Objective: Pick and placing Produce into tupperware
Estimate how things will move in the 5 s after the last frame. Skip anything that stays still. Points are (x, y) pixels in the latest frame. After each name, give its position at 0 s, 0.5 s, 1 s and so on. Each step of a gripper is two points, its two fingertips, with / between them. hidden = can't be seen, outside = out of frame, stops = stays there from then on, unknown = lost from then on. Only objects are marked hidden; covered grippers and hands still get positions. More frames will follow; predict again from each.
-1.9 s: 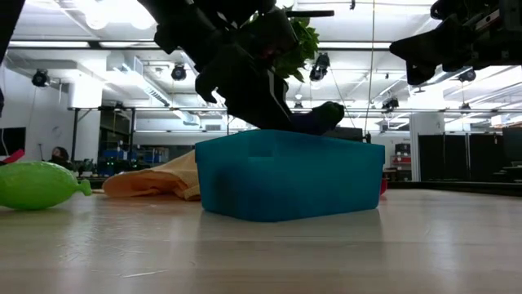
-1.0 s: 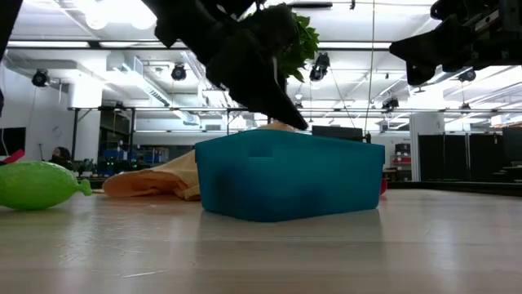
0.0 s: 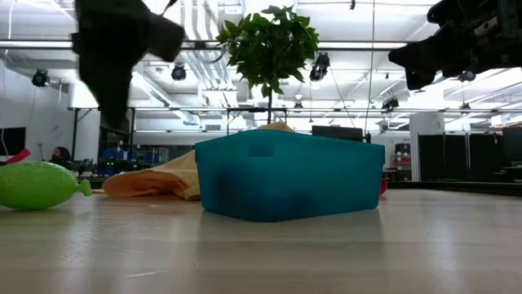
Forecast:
toy corn in green husk: hidden hidden hidden hidden (0, 186) (1, 177) (25, 147) (134, 91) (263, 79) (292, 105) hidden
robot's left gripper: (122, 126)/(126, 118) (24, 123)/(32, 116) outside outside outside outside outside (147, 113)/(128, 81) (256, 109)/(263, 91) (281, 145)/(290, 132) (282, 150)/(290, 138)
robot's right gripper: (388, 57)/(388, 57) (388, 58)/(388, 58) (388, 59)/(388, 59) (388, 59)/(388, 59) (390, 68)/(390, 68) (390, 68)/(390, 68) (390, 68)/(390, 68) (390, 68)/(390, 68) (390, 68)/(390, 68) (392, 78)/(392, 78) (392, 80)/(392, 80)

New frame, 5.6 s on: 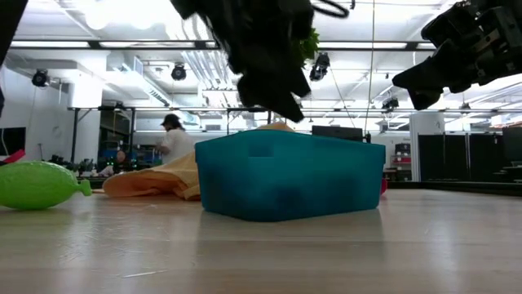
light green toy gourd: (36, 185) (36, 185) (36, 185) (36, 185) (36, 185) (36, 185) (36, 185) (38, 184) (51, 175) (63, 166) (182, 105)
robot's left gripper: (295, 114)/(298, 94) (183, 91)/(175, 72) (114, 111)/(109, 100) (63, 125)/(65, 120) (57, 147)/(49, 150) (54, 163)/(42, 174) (44, 188)/(21, 210) (41, 190)/(18, 210) (37, 192)/(18, 204) (68, 175)/(52, 183) (189, 116)/(184, 110)

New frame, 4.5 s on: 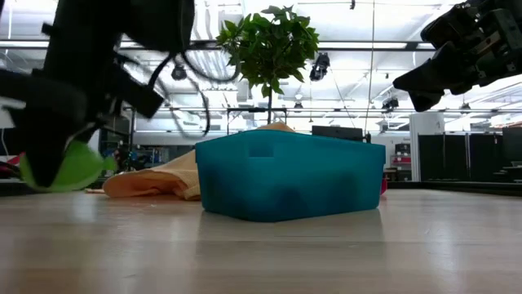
light green toy gourd: (63, 166) (182, 105) (244, 85) (270, 91) hidden hidden hidden hidden hidden hidden hidden
robot's left gripper: (68, 175)/(52, 183) (189, 116)/(184, 110) (259, 101)/(263, 92) (274, 116)/(280, 110) (283, 110)/(291, 96) (308, 35)/(308, 3) outside outside outside outside outside
robot's right gripper: (393, 84)/(393, 84) (394, 85)/(394, 85) (394, 86)/(394, 86) (395, 88)/(395, 88) (395, 88)/(395, 88) (395, 89)/(395, 89) (404, 67)/(404, 67) (442, 27)/(442, 27) (430, 61)/(430, 61) (410, 76)/(410, 76) (408, 92)/(408, 92)

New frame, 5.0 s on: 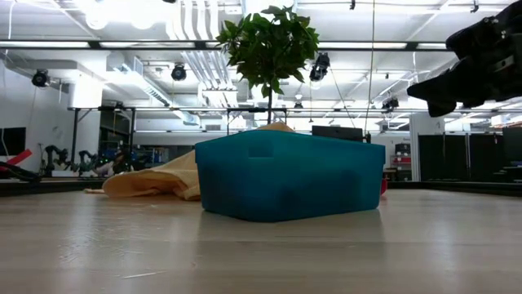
robot's left gripper: outside outside (158, 46)/(155, 39) (138, 57)/(138, 57) (125, 75)/(125, 75) (122, 75)/(122, 75) (122, 73)/(122, 73) (123, 80)/(123, 80) (124, 87)/(124, 87) (125, 94)/(125, 94) (125, 97)/(125, 97)
robot's right gripper: (408, 92)/(408, 92) (408, 91)/(408, 91) (408, 91)/(408, 91) (408, 90)/(408, 90) (407, 86)/(407, 86) (407, 83)/(407, 83) (408, 73)/(408, 73) stops

